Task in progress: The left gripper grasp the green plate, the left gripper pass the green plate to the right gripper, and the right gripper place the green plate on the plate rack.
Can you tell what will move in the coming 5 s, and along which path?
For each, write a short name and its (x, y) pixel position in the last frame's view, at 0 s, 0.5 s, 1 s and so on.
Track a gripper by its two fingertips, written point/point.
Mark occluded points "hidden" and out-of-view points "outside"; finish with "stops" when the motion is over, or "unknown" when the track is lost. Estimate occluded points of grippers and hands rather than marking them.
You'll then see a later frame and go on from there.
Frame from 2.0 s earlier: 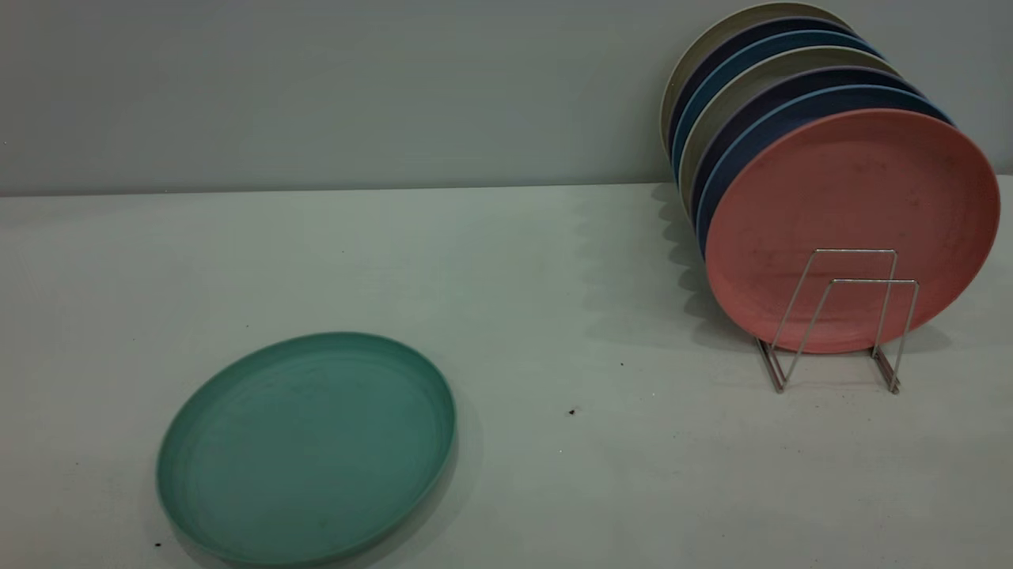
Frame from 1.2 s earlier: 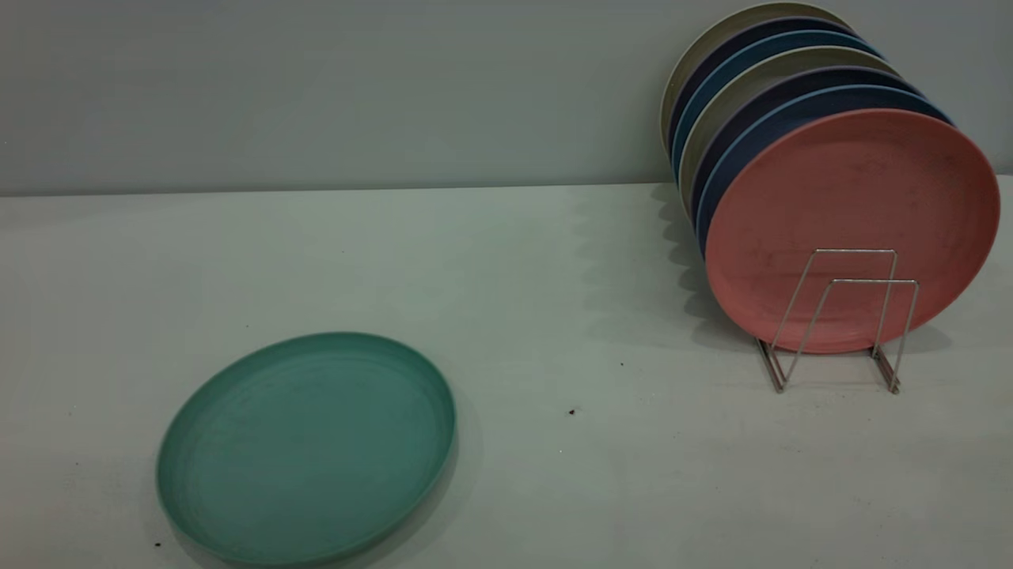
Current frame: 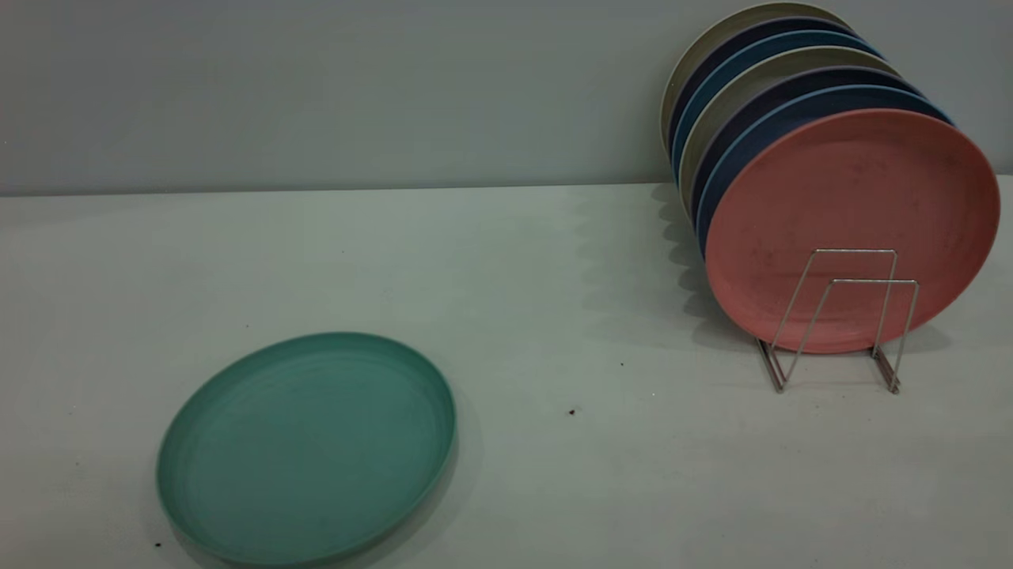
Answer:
green plate: (307, 449) (307, 449) (307, 449) (307, 449) (307, 449) (307, 449) (307, 449) (331, 441) (394, 350) (427, 326) (474, 315)
robot's left gripper: outside outside outside (31, 240)/(108, 218) (86, 353)/(155, 341) (142, 437)/(206, 421) (186, 444)/(236, 428) (215, 443)/(219, 442) (288, 314)/(289, 313) (306, 310)/(307, 309) (362, 301)/(362, 300)
robot's right gripper: outside outside outside (690, 207)/(739, 216) (509, 267)/(563, 276) (513, 263)/(568, 271) (531, 257)/(587, 262) (549, 253)/(604, 274) (553, 234)/(593, 269) (557, 244)/(596, 276) (552, 254)/(581, 276)

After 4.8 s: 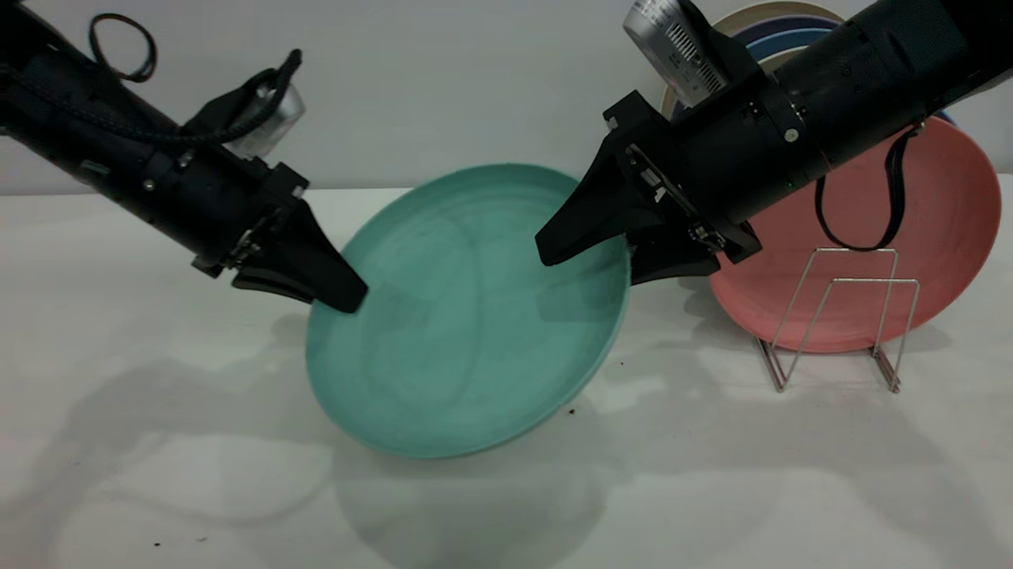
green plate: (469, 311) (485, 323) (502, 335) (634, 258) (753, 125) (821, 116) (865, 118) (869, 133) (870, 149) (867, 180) (866, 229)
robot's left gripper: (357, 300)/(358, 300) (357, 303)/(371, 295) (354, 315)/(391, 283) (347, 312)/(371, 278) (308, 298)/(329, 261) stops
robot's right gripper: (546, 249)/(586, 279) (569, 269)/(580, 276) (612, 300)/(617, 302) (730, 230)/(735, 231) (821, 35)/(822, 27) (882, 17)/(883, 9) (932, 36)/(933, 27) (938, 37)/(939, 28) (935, 68)/(936, 59) (933, 86)/(935, 65) (925, 95)/(928, 55)

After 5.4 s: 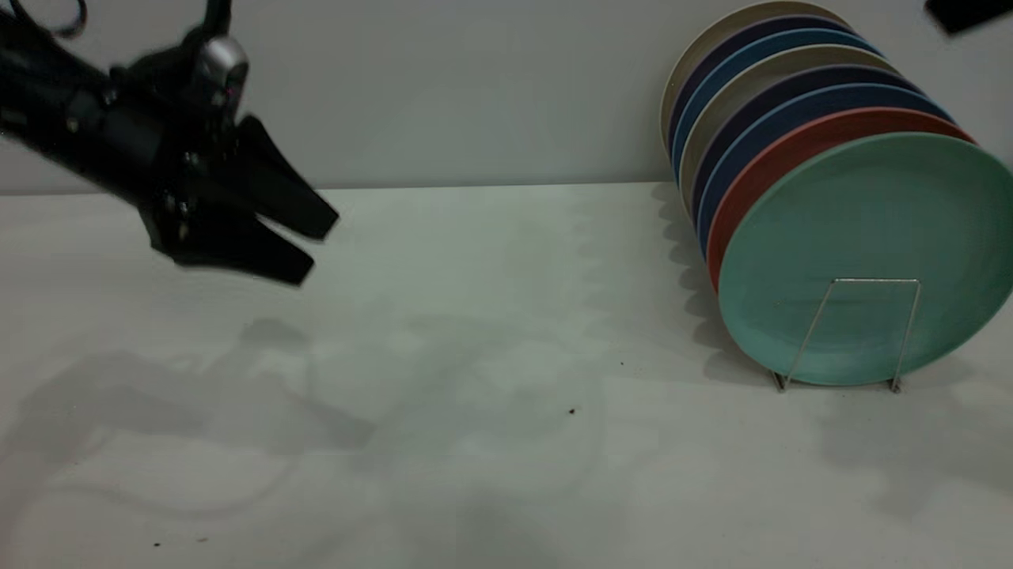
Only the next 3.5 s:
robot's left gripper: (305, 270)/(327, 225) outside outside outside outside outside outside outside
robot's right gripper: (945, 11)/outside outside outside outside outside outside outside outside

